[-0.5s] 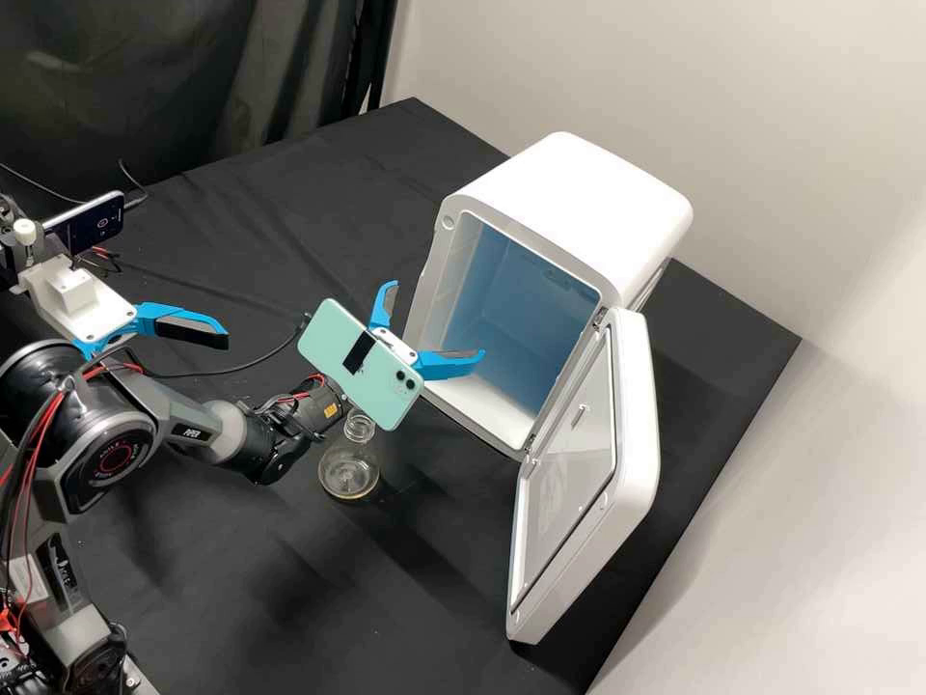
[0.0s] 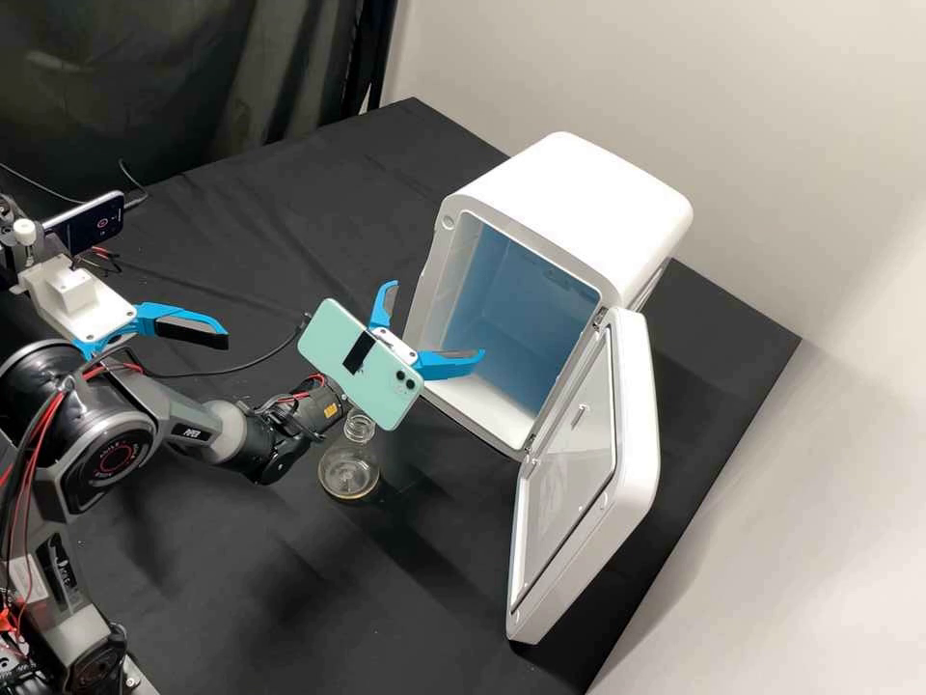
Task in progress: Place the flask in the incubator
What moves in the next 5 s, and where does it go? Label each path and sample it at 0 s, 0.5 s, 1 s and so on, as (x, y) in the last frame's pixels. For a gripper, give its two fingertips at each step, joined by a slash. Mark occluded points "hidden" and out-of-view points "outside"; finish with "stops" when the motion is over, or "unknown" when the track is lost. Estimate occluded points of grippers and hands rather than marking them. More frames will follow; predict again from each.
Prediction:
left gripper: (227, 343)/(126, 413) (253, 329)/(159, 402) (278, 316)/(192, 392) (294, 304)/(219, 382) (292, 302)/(220, 378) (282, 300)/(207, 372) (271, 312)/(189, 384) (259, 329)/(170, 401) (253, 343)/(163, 416) (270, 330)/(188, 407) (285, 314)/(215, 392)

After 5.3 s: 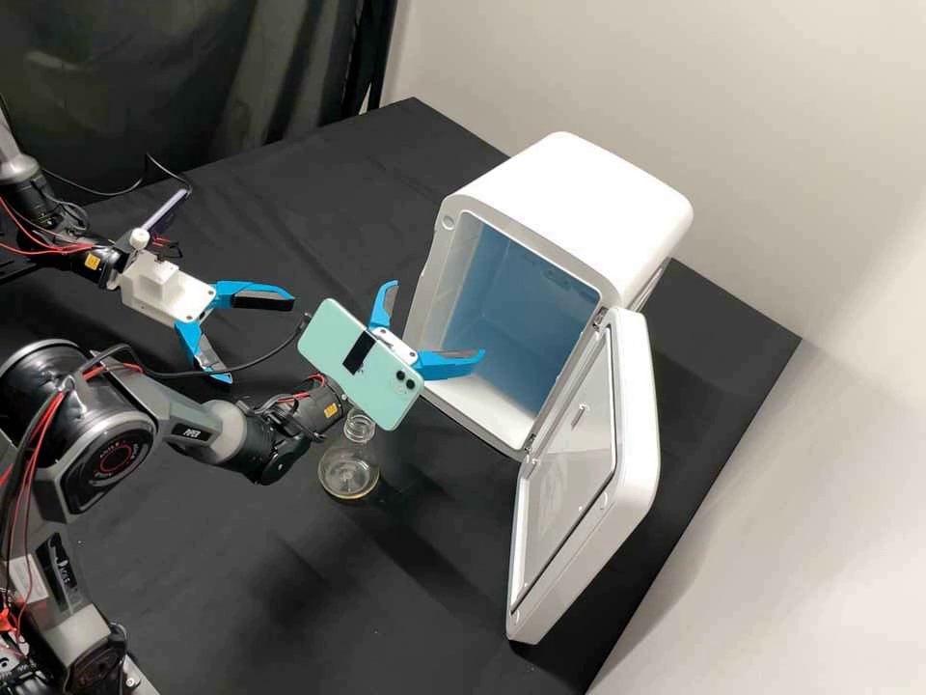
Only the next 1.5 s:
left gripper: (292, 304)/(231, 382) (284, 306)/(218, 383) (276, 307)/(205, 384) (269, 308)/(194, 385)

